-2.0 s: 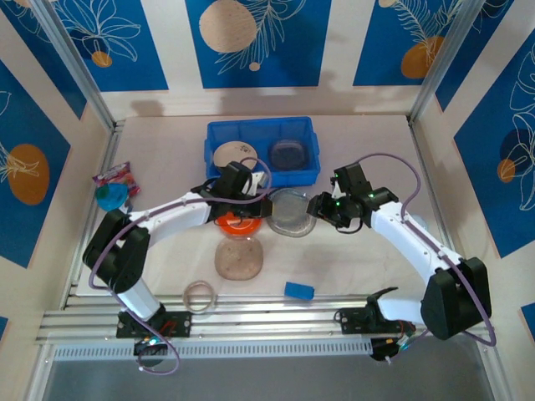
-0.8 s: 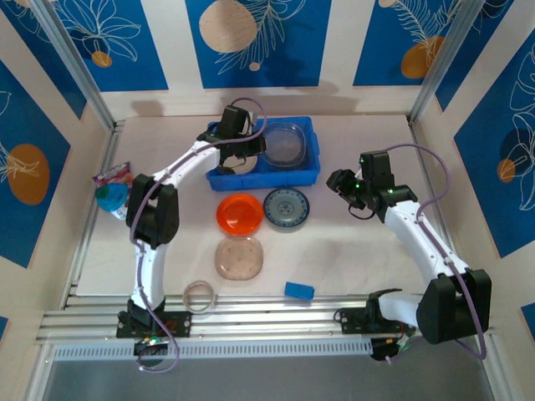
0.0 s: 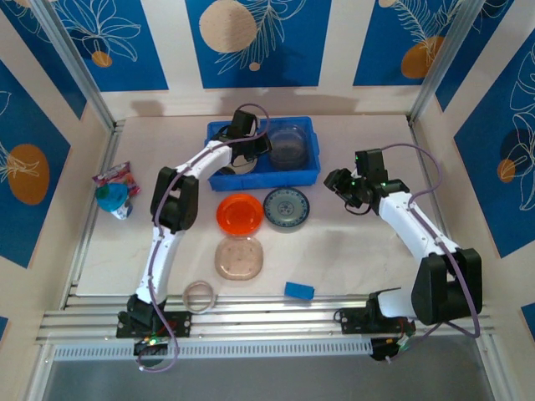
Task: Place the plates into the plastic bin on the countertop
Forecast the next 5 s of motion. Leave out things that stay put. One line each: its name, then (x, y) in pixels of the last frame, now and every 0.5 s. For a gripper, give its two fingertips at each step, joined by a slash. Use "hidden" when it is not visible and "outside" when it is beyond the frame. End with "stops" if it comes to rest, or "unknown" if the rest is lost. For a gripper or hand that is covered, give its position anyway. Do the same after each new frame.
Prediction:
robot's left gripper: (269, 149)/(270, 148) (273, 148)/(274, 147) (271, 151)/(275, 149) (267, 152)/(275, 149) (265, 145)/(270, 144) (267, 146)/(269, 146) (270, 152)/(272, 152) (271, 156)/(274, 155) (263, 145)/(274, 143) (248, 182)/(258, 181) (236, 222)/(245, 222)
robot's right gripper: (330, 183)/(341, 192) (328, 183)/(339, 191) (327, 183)/(338, 191) (327, 181)/(338, 190) (328, 182)/(338, 190) (325, 183)/(335, 190) (321, 185)/(331, 192) (319, 184)/(329, 191) (300, 192)/(310, 197) (276, 227)/(285, 229) (269, 251)/(277, 251)

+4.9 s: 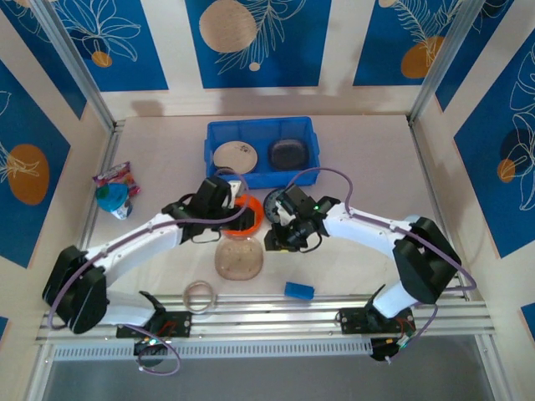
translucent brown square plate: (239, 258) (239, 258) (238, 258) (237, 258) (248, 245) (259, 231) (266, 223) (268, 221) (270, 217) (269, 207) (272, 176)
robot's left gripper: (242, 217)/(252, 218) (222, 241)/(232, 240) (221, 242)/(230, 240) (222, 242)/(231, 241) (223, 240)/(232, 239) (230, 217)/(244, 217) (235, 210)/(250, 211) (241, 212)/(252, 212) (246, 211)/(249, 211) (245, 202)/(245, 202) (248, 172)/(248, 172)
robot's right gripper: (269, 248)/(277, 249) (264, 255)/(272, 256) (258, 257)/(265, 257) (257, 258)/(263, 258) (260, 258)/(260, 258) (274, 237)/(275, 237) (294, 225)/(294, 225) (295, 226)/(295, 226) (293, 221)/(293, 221) (290, 206)/(300, 209) (315, 175)/(330, 182)

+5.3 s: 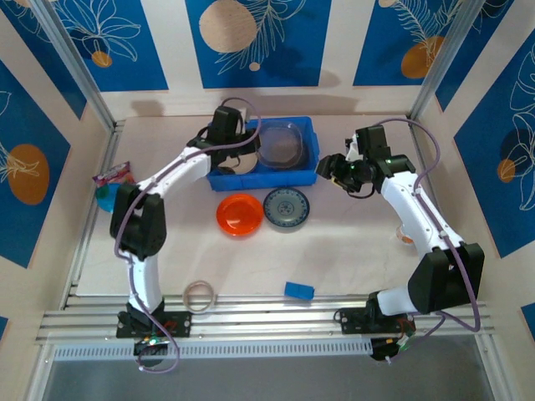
translucent brown square plate: (278, 145) (283, 143) (286, 146) (288, 154) stops
robot's left gripper: (256, 141)/(257, 141) (269, 135)/(269, 135) (268, 143)/(269, 143) (266, 149)/(274, 146) (265, 145)/(274, 142) (259, 150)/(272, 147) (250, 131)/(275, 129) (250, 168)/(275, 170) (238, 210)/(263, 210) (241, 206)/(265, 206) (242, 207)/(266, 206)
robot's right gripper: (320, 172)/(334, 180) (327, 171)/(339, 180) (326, 173)/(338, 182) (322, 174)/(334, 183) (321, 175)/(333, 183) (319, 176)/(330, 183) (312, 189)/(323, 195) (310, 203)/(318, 207) (308, 208)/(315, 212) (308, 216)/(314, 219) (307, 216)/(312, 219)

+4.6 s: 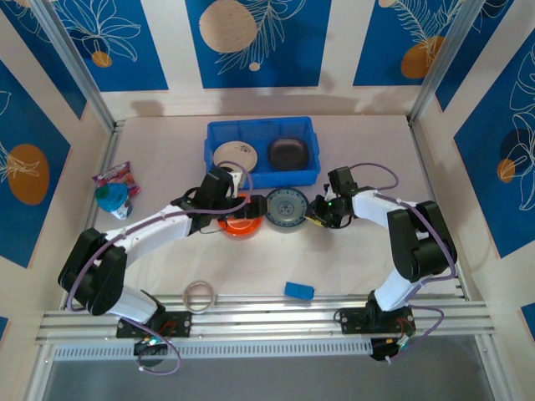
blue patterned round plate: (286, 207) (286, 207) (286, 207) (285, 207) (288, 210) (290, 210) (287, 206) (283, 201) (276, 178) (262, 149) (248, 154)
robot's left gripper: (241, 207)/(265, 206) (243, 207)/(266, 206) (244, 209)/(267, 208) (245, 212)/(267, 210) (246, 211)/(267, 209) (255, 210)/(268, 206) (265, 207)/(266, 207) (263, 204)/(263, 204) (231, 196)/(247, 189) (209, 196)/(228, 189) (209, 203)/(228, 197)
robot's right gripper: (308, 216)/(314, 220) (306, 216)/(312, 219) (305, 215)/(309, 218) (305, 214)/(306, 215) (310, 219)/(310, 220) (313, 216)/(313, 216) (310, 217)/(310, 217) (305, 206)/(308, 208) (299, 178)/(300, 178) (282, 142)/(283, 142) (266, 153)/(266, 153)

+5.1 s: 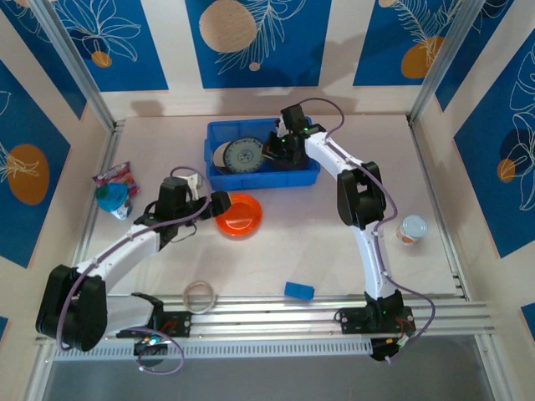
robot's left gripper: (209, 205)/(228, 199) (210, 208)/(228, 202) (211, 209)/(229, 203) (211, 209)/(229, 203) (211, 209)/(229, 204) (208, 208)/(228, 203) (206, 214)/(224, 210) (209, 220)/(221, 216) (214, 218)/(222, 215) (215, 218)/(222, 215) (220, 217)/(225, 214)
robot's right gripper: (264, 153)/(265, 154) (254, 156)/(255, 156) (250, 156)/(257, 159) (254, 153)/(263, 155) (253, 150)/(262, 153) (262, 153)/(272, 155) (279, 208)/(289, 209) (281, 221)/(288, 223) stops

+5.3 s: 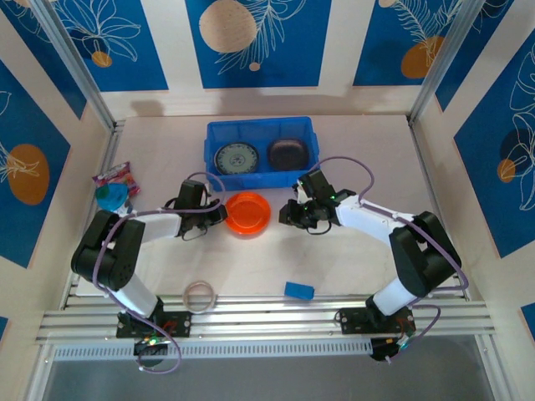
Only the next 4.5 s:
orange round plate: (247, 213) (255, 216) (257, 216) (260, 215) (262, 214) (258, 192) (251, 147) (244, 149) (234, 151) (237, 153)
robot's left gripper: (224, 214)/(225, 214) (232, 215)/(232, 215) (238, 211)/(238, 210) (239, 214)/(239, 214) (241, 213)/(241, 212) (227, 212)/(243, 206) (202, 201)/(226, 198) (201, 211)/(224, 207) stops
robot's right gripper: (282, 220)/(287, 221) (285, 214)/(295, 217) (286, 211)/(294, 214) (287, 208)/(297, 212) (283, 211)/(286, 213) (282, 192)/(282, 192) (272, 139)/(272, 139) (264, 149)/(264, 150) (253, 151)/(253, 151) (252, 151)/(257, 153)

